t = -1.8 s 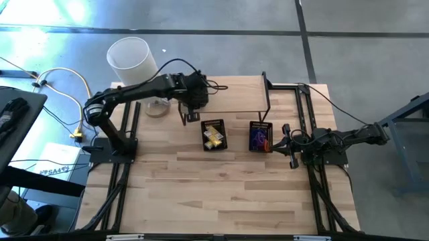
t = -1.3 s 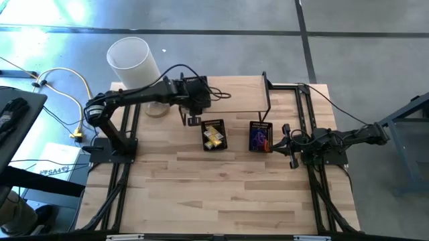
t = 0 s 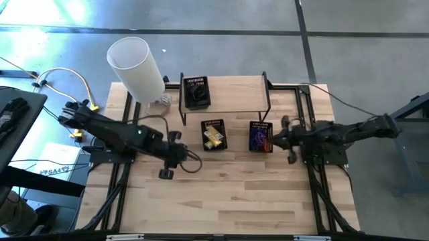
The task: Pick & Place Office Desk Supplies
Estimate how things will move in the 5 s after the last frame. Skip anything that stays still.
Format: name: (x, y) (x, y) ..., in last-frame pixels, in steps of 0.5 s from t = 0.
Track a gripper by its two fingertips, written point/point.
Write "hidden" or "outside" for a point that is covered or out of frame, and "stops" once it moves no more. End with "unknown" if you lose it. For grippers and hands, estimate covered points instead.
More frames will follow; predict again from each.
black basket with purple and red cables: (261, 137) (261, 137) (261, 137) (261, 137) (260, 138) (260, 138) (251, 128) (246, 111) (252, 94) (254, 91) (254, 90)
robot's left gripper: (183, 155)/(182, 161) (193, 170)/(192, 176) (194, 174)/(192, 180) (195, 175)/(194, 181) (196, 176)/(194, 181) (196, 176)/(194, 181) (196, 175)/(194, 181) (195, 176)/(194, 182) (192, 183)/(190, 188) stops
robot's right gripper: (266, 141)/(266, 141) (243, 159)/(243, 159) (241, 157)/(241, 153) (254, 155)/(255, 145) (255, 155)/(256, 145) (256, 155)/(257, 153) (246, 157)/(246, 157) (242, 128)/(242, 128) (248, 110)/(248, 110) (249, 108)/(249, 108) (249, 108)/(250, 104)

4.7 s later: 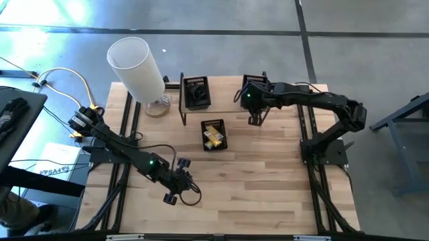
black basket with yellow and white packets: (214, 135) (214, 135) (214, 135) (214, 135) (214, 135) (214, 135) (214, 135) (217, 135) (215, 133) (213, 131) (223, 105)
robot's left gripper: (191, 183)/(189, 189) (192, 182)/(190, 187) (194, 176)/(193, 181) (190, 174)/(190, 180) (183, 178)/(182, 183) (179, 181)/(177, 187) (177, 184)/(175, 190) (178, 185)/(176, 190) (182, 178)/(181, 184) (182, 180)/(181, 185) (181, 182)/(180, 188)
robot's right gripper: (249, 107)/(249, 107) (250, 106)/(251, 100) (249, 115)/(251, 107) (236, 154)/(235, 146) (222, 157)/(221, 151) (220, 151)/(220, 145) (223, 151)/(223, 145) (222, 153)/(221, 148) (221, 152)/(221, 152) (218, 157)/(218, 157) (226, 124)/(226, 124)

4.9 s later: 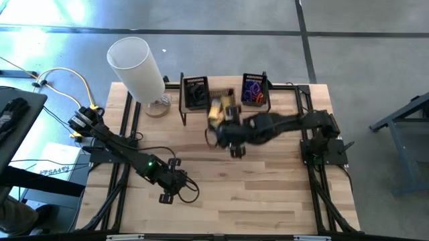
black basket with yellow and white packets: (222, 109) (227, 85) (225, 88) stops
robot's left gripper: (181, 182)/(180, 188) (181, 182)/(180, 188) (181, 182)/(180, 188) (182, 183)/(181, 188) (182, 183)/(181, 188) (182, 183)/(181, 189) (184, 170)/(184, 175) (173, 154)/(173, 157) (171, 151)/(171, 151) (167, 148)/(167, 148) (161, 143)/(161, 143)
robot's right gripper: (225, 129)/(225, 129) (228, 101)/(228, 101) (227, 103)/(227, 103) (228, 107)/(228, 107) (227, 106)/(228, 103) (228, 107)/(229, 99) (247, 140)/(247, 134) (266, 156)/(266, 156) (274, 154)/(274, 154) (272, 157)/(272, 157) (269, 153)/(269, 153)

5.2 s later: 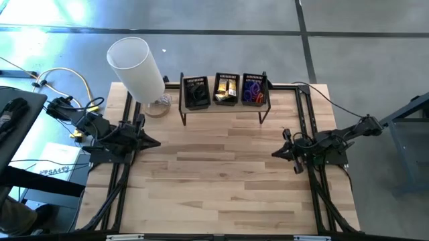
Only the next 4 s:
robot's left gripper: (162, 144)/(162, 144) (163, 145)/(163, 145) (164, 153)/(164, 153) (173, 158)/(173, 158) (175, 158)/(175, 158) (173, 154)/(173, 154) (170, 146)/(170, 146) stops

